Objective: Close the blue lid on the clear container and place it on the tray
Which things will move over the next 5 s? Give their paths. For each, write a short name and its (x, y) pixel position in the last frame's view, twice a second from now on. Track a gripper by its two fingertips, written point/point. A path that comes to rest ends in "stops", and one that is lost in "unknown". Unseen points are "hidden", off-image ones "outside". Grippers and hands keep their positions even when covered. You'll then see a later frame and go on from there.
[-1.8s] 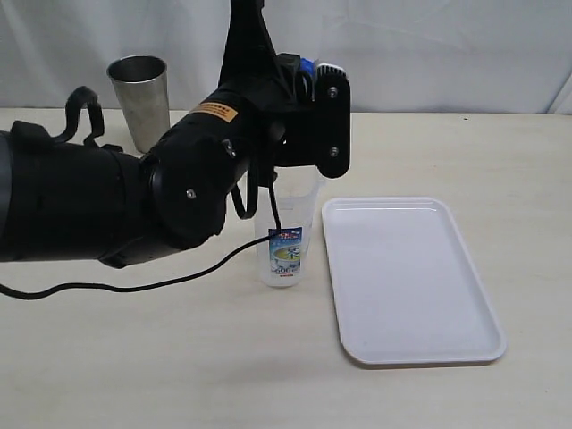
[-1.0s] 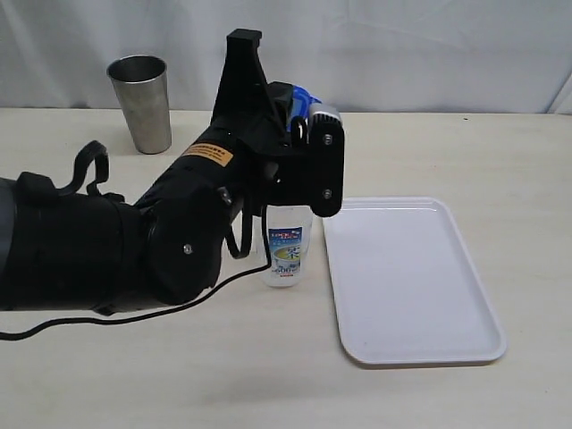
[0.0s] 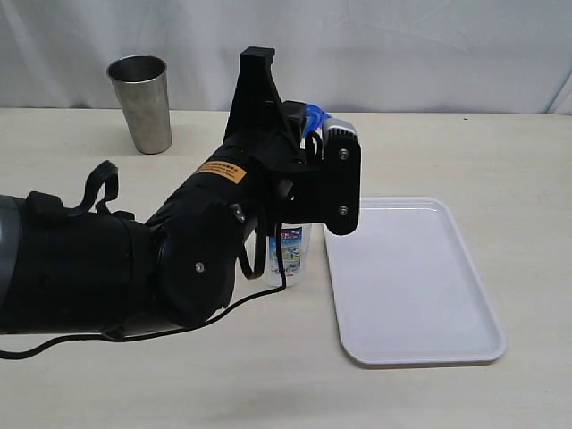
blue lid: (290, 127) (284, 133) (284, 133) (296, 132) (302, 137) (301, 145) (298, 152) (295, 158) (291, 161) (286, 162) (280, 161)
robot's left gripper: (298, 110)/(298, 114) (295, 117)/(295, 120) (296, 116)/(296, 120) (304, 115)/(304, 118) (313, 118)/(313, 121) (312, 126)/(312, 130) (314, 143)/(314, 147) (313, 157)/(314, 160) (313, 170)/(313, 173) (310, 183)/(310, 186) (304, 182)/(304, 185)

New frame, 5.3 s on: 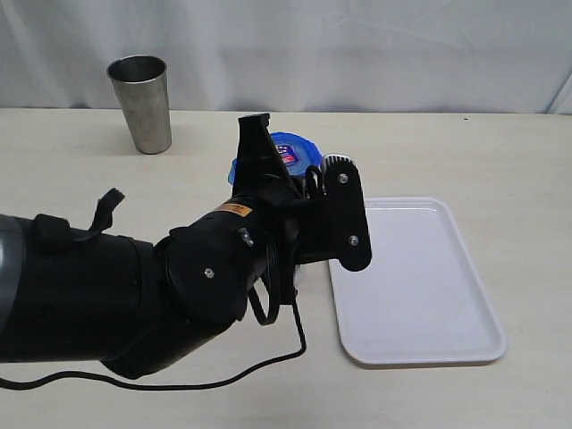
blue lid: (277, 161) (279, 162) (281, 163) (279, 164) (273, 164) (274, 164) (276, 163) (282, 158) hidden (290, 153) (290, 151)
robot's left gripper: (302, 186)/(303, 189) (300, 174)/(301, 177) (311, 185)/(311, 189) (301, 185)/(302, 188) (295, 185)/(296, 188) (297, 179)/(297, 182) (294, 164)/(294, 167) (303, 152)/(304, 156) (296, 137)/(297, 141) (305, 136)/(306, 140) (304, 133)/(304, 136)

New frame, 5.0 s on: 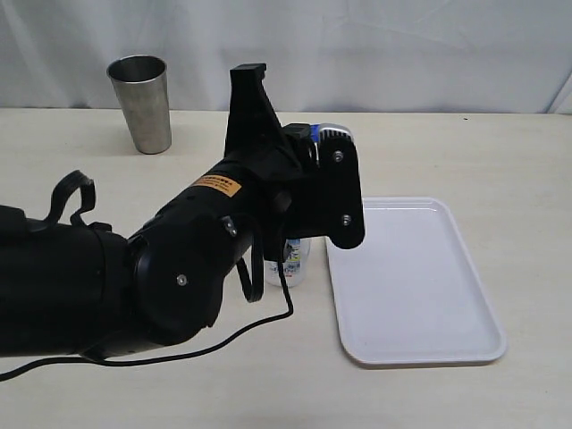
blue lid: (290, 151) (298, 155) (303, 163) (292, 166) (286, 170) (280, 171) stops
robot's left gripper: (304, 133)/(304, 136) (311, 136)/(311, 139) (319, 153)/(319, 157) (311, 180)/(312, 184) (312, 199)/(313, 202) (302, 192)/(303, 195) (299, 198)/(300, 201) (301, 201)/(302, 204) (299, 198)/(300, 201) (296, 189)/(300, 211) (292, 187)/(301, 224)

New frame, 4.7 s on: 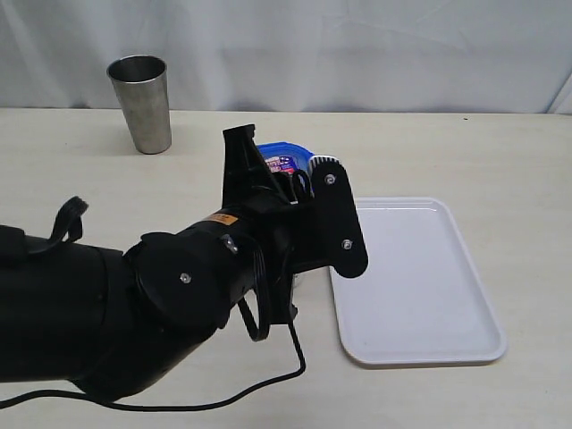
robot's left gripper: (292, 184)/(300, 219) (303, 198)/(312, 236) (302, 199)/(312, 238) (272, 107)/(272, 107) (82, 0)/(82, 0) (143, 73)/(143, 73) (187, 162)/(187, 162) (190, 138)/(190, 138) (190, 148)/(190, 148) (207, 144)/(207, 144) (228, 158)/(228, 158)
robot's right gripper: outside outside outside outside outside outside outside outside (481, 109)/(485, 109) (338, 191)/(339, 188) (328, 202)/(328, 200)

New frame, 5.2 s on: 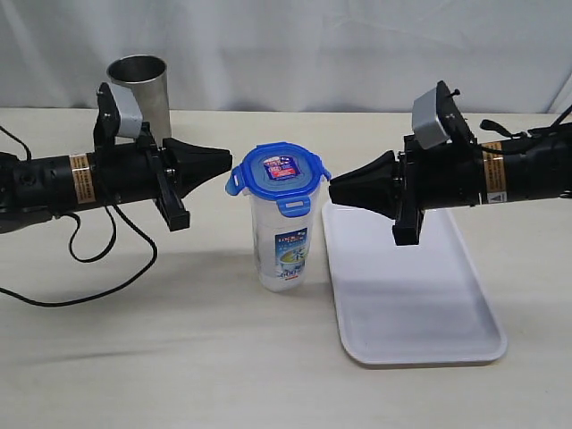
blue lid: (280, 171) (280, 171) (280, 172) (279, 175) (275, 178) (278, 179) (280, 180) (280, 180) (278, 204) (287, 321) (296, 427)
robot's left gripper: (232, 159)/(232, 159) (238, 157)/(238, 157) (242, 173)/(242, 173) (244, 180)/(244, 180) (244, 180)/(244, 180) (244, 176)/(244, 176) (230, 159)/(230, 159) (207, 151)/(207, 151) (249, 175)/(249, 175) (199, 159)/(199, 159) (113, 195)/(113, 195)
robot's right gripper: (328, 192)/(328, 189) (328, 193)/(328, 190) (328, 186)/(329, 183) (329, 186)/(330, 183) (323, 188)/(324, 185) (335, 186)/(336, 184) (335, 188)/(337, 186) (330, 207)/(331, 204) (325, 205)/(326, 203) (336, 210)/(337, 208) (379, 194)/(397, 187)

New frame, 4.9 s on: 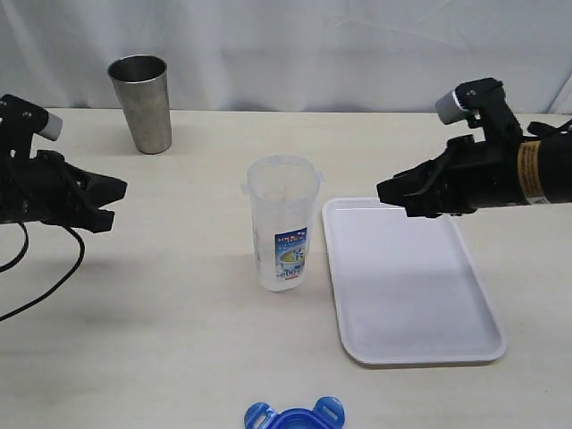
blue lid: (296, 427) (295, 427) (295, 427) (293, 421) (293, 370) (307, 274) (351, 64) (328, 85) (322, 86) (364, 96) (404, 109)
robot's left gripper: (125, 189)/(125, 189) (107, 184)/(108, 184) (118, 181)/(118, 181) (118, 181)/(118, 181) (118, 181)/(118, 181) (118, 181)/(118, 181) (118, 181)/(118, 181) (118, 181)/(118, 181) (124, 178)/(124, 178) stops
robot's right gripper: (374, 192)/(390, 183) (345, 324)/(364, 309) (310, 417)/(331, 384) (306, 415)/(313, 400) (306, 324)/(309, 319) (357, 232)/(360, 226) (392, 20)/(397, 14) (335, 58)/(338, 54) (341, 43)/(344, 38) (408, 29)/(412, 26) (357, 84)/(361, 81)

